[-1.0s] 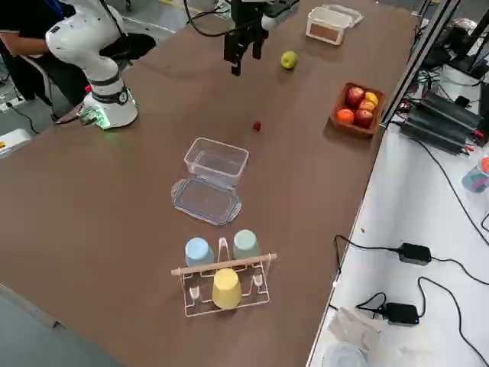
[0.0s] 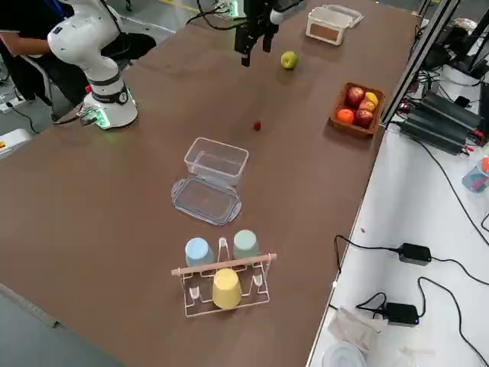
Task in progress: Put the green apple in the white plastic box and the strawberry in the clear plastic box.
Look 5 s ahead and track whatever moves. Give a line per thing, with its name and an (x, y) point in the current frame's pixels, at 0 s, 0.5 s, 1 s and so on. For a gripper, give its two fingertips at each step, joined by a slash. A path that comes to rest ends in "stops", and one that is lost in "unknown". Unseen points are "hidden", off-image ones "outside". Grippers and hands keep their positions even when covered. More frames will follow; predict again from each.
green apple: (289, 60) (289, 60) (289, 60) (289, 60) (289, 60) (301, 45) (313, 29) (324, 10) (329, 5) (329, 8) hidden
red strawberry: (257, 126) (257, 126) (257, 126) (257, 126) (257, 126) (257, 126) (255, 124) (253, 121) (243, 129) (227, 145) (221, 153)
robot's left gripper: outside (321, 12)/(325, 6) (303, 43)/(305, 35) (295, 55)/(297, 47) (287, 62)/(290, 54) (295, 59)/(296, 53) (321, 17)/(321, 10) (325, 10)/(325, 2) (328, 11)/(328, 3) (327, 13)/(327, 5) (330, 13)/(331, 4)
robot's right gripper: (247, 65)/(266, 52) (263, 85)/(278, 71) (260, 119)/(273, 106) (253, 126)/(264, 113) (253, 127)/(262, 114) (253, 130)/(261, 119) (255, 129)/(259, 123) (253, 127)/(257, 122) (236, 127)/(240, 120) (222, 149)/(226, 142) (218, 161)/(221, 153)

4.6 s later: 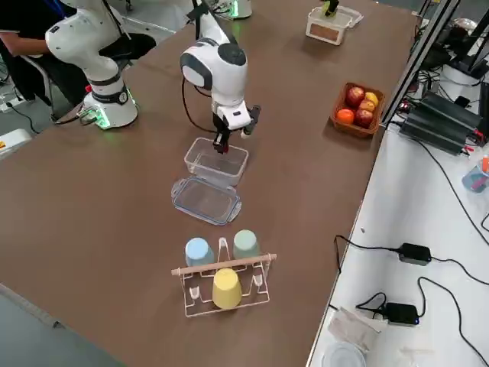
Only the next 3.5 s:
red strawberry: (224, 148) (220, 154) (216, 160) (212, 163) (206, 162) (200, 162) stops
robot's left gripper: (327, 14)/(327, 6) (332, 12)/(332, 2) outside outside outside outside stops
robot's right gripper: (221, 152)/(225, 144) (218, 162)/(221, 155) (219, 167)/(222, 160) (218, 169)/(223, 157) (218, 154)/(226, 138) (233, 135)/(244, 116) (245, 116)/(258, 99) (242, 71)/(258, 57)

